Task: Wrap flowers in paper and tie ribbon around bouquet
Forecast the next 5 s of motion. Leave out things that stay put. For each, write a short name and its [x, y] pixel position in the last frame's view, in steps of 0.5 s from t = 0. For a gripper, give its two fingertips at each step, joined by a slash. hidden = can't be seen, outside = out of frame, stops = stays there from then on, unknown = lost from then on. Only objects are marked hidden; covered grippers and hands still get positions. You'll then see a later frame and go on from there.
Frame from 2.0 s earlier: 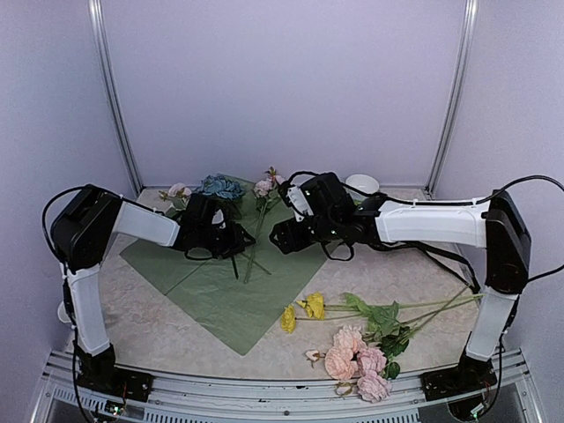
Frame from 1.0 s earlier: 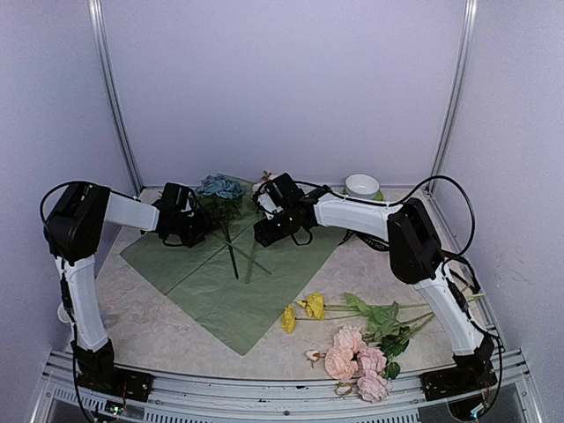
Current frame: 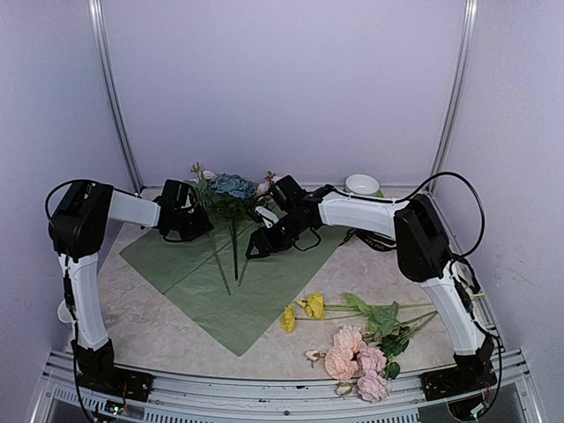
yellow flower stem: [361, 309] [361, 309] [361, 308] [360, 306] [370, 238] [407, 115] [299, 145] [292, 146] [220, 170] [216, 197] [217, 220]
robot's left gripper: [211, 228]/[211, 228] [200, 230]/[211, 224] [188, 218]/[206, 208] [192, 201]/[212, 193] [181, 175]/[204, 170] [220, 165]/[243, 174] [274, 186]/[292, 214] [281, 208]/[281, 209] [232, 190]/[232, 190] [224, 217]/[226, 216] [221, 233]/[227, 230]
robot's right gripper: [248, 256]/[263, 252] [288, 239]/[303, 228] [334, 291]/[338, 266] [331, 313]/[331, 303] [343, 248]/[343, 247] [443, 85]/[444, 85] [288, 143]/[289, 142] [289, 130]/[289, 128] [288, 123]/[323, 109] [285, 181]/[318, 164] [285, 183]/[319, 165]

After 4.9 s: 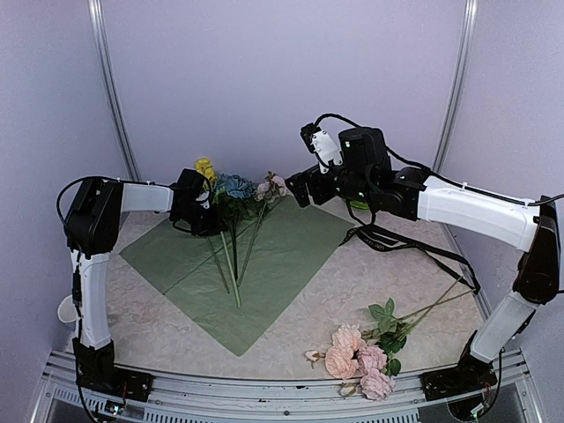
large pink rose stem: [396, 345] [396, 345] [396, 345] [396, 345] [396, 345] [396, 345] [396, 345] [387, 332] [375, 278] [350, 170] [308, 120]
peach rose stem: [377, 335] [377, 335] [377, 335] [377, 335] [377, 335] [377, 335] [377, 335] [375, 296] [381, 265] [383, 255] [383, 255]
robot's left gripper: [223, 231]/[227, 229] [210, 234]/[224, 230] [209, 213]/[223, 208] [187, 248]/[197, 245] [212, 250]/[221, 248] [208, 242]/[218, 240] [201, 223]/[211, 221] [199, 222]/[209, 220] [197, 218]/[207, 215] [200, 193]/[216, 192] [244, 196]/[253, 210]
robot's right gripper: [286, 183]/[319, 165] [285, 195]/[315, 172] [336, 233]/[353, 198] [385, 286]/[394, 248] [413, 339]/[413, 305] [423, 336]/[421, 314] [418, 332]/[417, 317] [416, 327]/[415, 326] [407, 291]/[407, 289] [360, 178]/[361, 176] [257, 160]/[257, 159]

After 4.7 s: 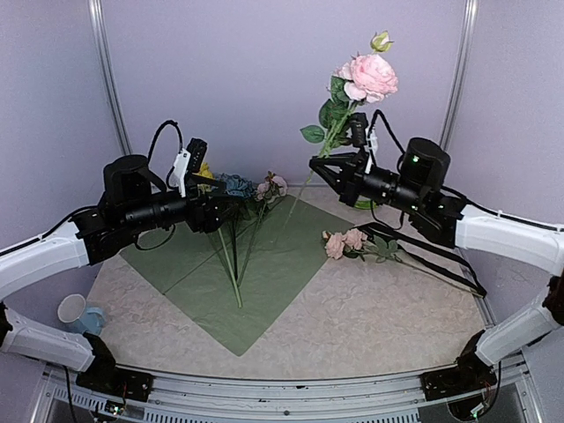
large pink rose stem: [339, 123] [292, 119] [249, 130] [233, 203] [243, 220] stops
peach rose stem: [383, 255] [383, 255] [383, 255] [383, 255] [383, 255] [383, 255] [383, 255] [383, 253] [379, 239] [341, 210] [264, 175]
robot's left gripper: [225, 186]/[242, 200] [251, 207]/[252, 208] [240, 197]/[240, 197] [238, 242]/[238, 242] [239, 256]/[247, 249] [230, 228]/[250, 220] [208, 200]/[236, 195] [211, 206]/[240, 203] [211, 207]/[240, 205] [205, 206]/[235, 203] [192, 220]/[221, 214]
robot's right gripper: [311, 163]/[312, 161] [246, 158]/[247, 157] [245, 168]/[265, 153] [280, 196]/[308, 186] [295, 214]/[322, 202] [358, 241]/[376, 229] [397, 269]/[412, 261] [399, 267]/[409, 261] [395, 266]/[395, 266] [367, 192]/[368, 191] [256, 188]/[256, 188]

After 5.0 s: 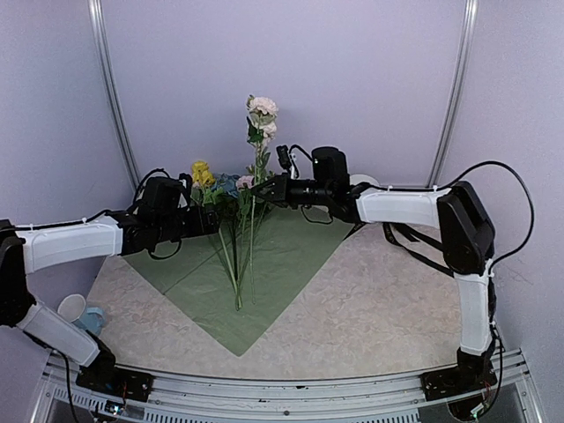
small pink rose spray: [261, 216] [261, 216] [261, 216] [261, 216] [261, 216] [261, 216] [274, 220] [287, 224] [300, 228] [307, 230] [307, 230]
pale pink flower stem: [208, 225] [208, 225] [208, 225] [208, 225] [208, 225] [208, 225] [219, 230] [231, 236] [242, 240] [247, 241] [247, 241]
blue flower bunch: [233, 214] [233, 214] [233, 214] [233, 214] [233, 214] [233, 214] [244, 219] [255, 224] [267, 228] [272, 229] [272, 229]
yellow flower stem: [215, 220] [215, 220] [215, 220] [215, 220] [215, 220] [215, 220] [227, 226] [240, 232] [252, 235] [258, 236] [258, 236]
large pink rose stem: [246, 222] [246, 222] [246, 222] [246, 222] [246, 222] [246, 222] [259, 227] [272, 232] [285, 236] [292, 238] [292, 238]
peach rose stem: [257, 172] [250, 190] [243, 209] [238, 220] [238, 220] [238, 220] [251, 225] [265, 230] [278, 235] [285, 236] [285, 236]
green wrapping paper: [238, 260] [238, 260] [238, 260] [238, 260] [238, 260] [238, 260] [250, 266] [263, 272] [275, 277] [281, 278] [281, 278]
robot's left gripper: [192, 222]/[221, 215] [195, 243]/[224, 238] [201, 257]/[228, 254] [198, 256]/[225, 252] [188, 265]/[215, 259] [190, 265]/[216, 258] [191, 263]/[216, 256] [185, 266]/[211, 259] [186, 268]/[213, 263] [211, 255]/[236, 264] [257, 330]/[268, 370]
robot's right gripper: [253, 191]/[253, 191] [233, 204]/[236, 206] [239, 207]/[247, 211] [328, 207]/[348, 206] [333, 221]/[352, 216] [324, 230]/[337, 228] [317, 226]/[317, 227] [338, 220]/[338, 220] [368, 235]/[377, 236] [383, 217]/[404, 211] [299, 343]/[313, 327]

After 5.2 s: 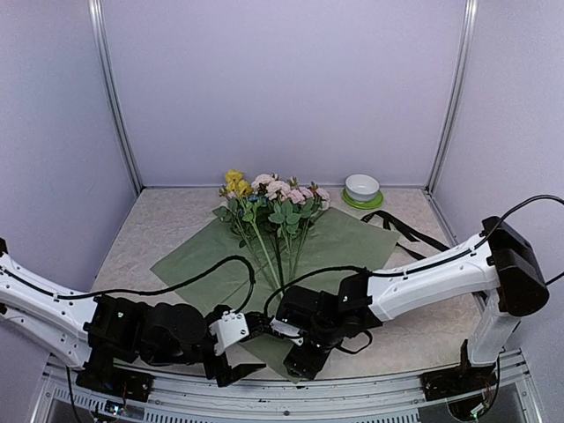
green wrapping paper: [281, 278] [281, 277] [281, 276] [281, 276] [281, 276] [281, 276] [279, 266] [278, 265] [277, 265] [277, 268] [277, 270]
robot's left gripper: [251, 326]/[264, 366] [231, 295]/[254, 330] [227, 294]/[248, 325] [250, 329]/[257, 368] [251, 329]/[252, 342] [254, 325]/[254, 325] [248, 303]/[248, 303] [240, 307]/[240, 307] [237, 309]/[237, 309] [242, 295]/[253, 311] [263, 310]/[269, 324]
robot's right gripper: [290, 373]/[305, 349] [292, 373]/[299, 361] [297, 357]/[297, 357] [298, 342]/[299, 341] [301, 341]/[301, 341] [301, 327]/[306, 321] [311, 299]/[317, 290] [303, 335]/[307, 322] [302, 334]/[302, 333] [305, 333]/[305, 333] [315, 341]/[315, 341]

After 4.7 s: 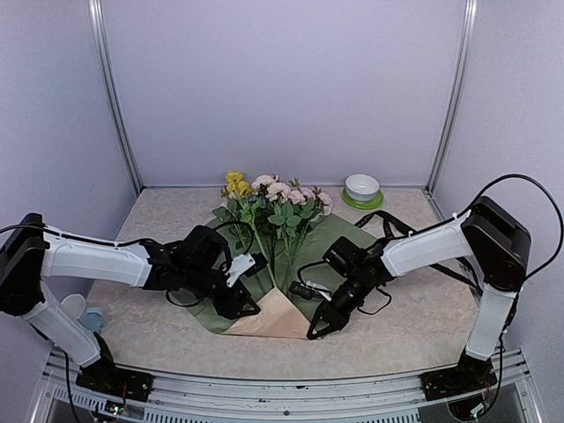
robot's left gripper: [250, 298]/[259, 312] [268, 316]/[270, 323] [272, 312]/[272, 312] [264, 307]/[264, 307] [265, 305]/[265, 305] [264, 307]/[264, 307] [249, 279]/[260, 286] [204, 276]/[216, 276] [202, 271]/[214, 271] [259, 296]/[266, 301] [239, 327]/[245, 331]
robot's right gripper: [308, 338]/[309, 337] [318, 340]/[318, 340] [319, 324]/[325, 319] [319, 310]/[327, 307] [318, 303]/[326, 298] [316, 324]/[319, 322] [321, 327]/[321, 327] [328, 328]/[328, 328] stops

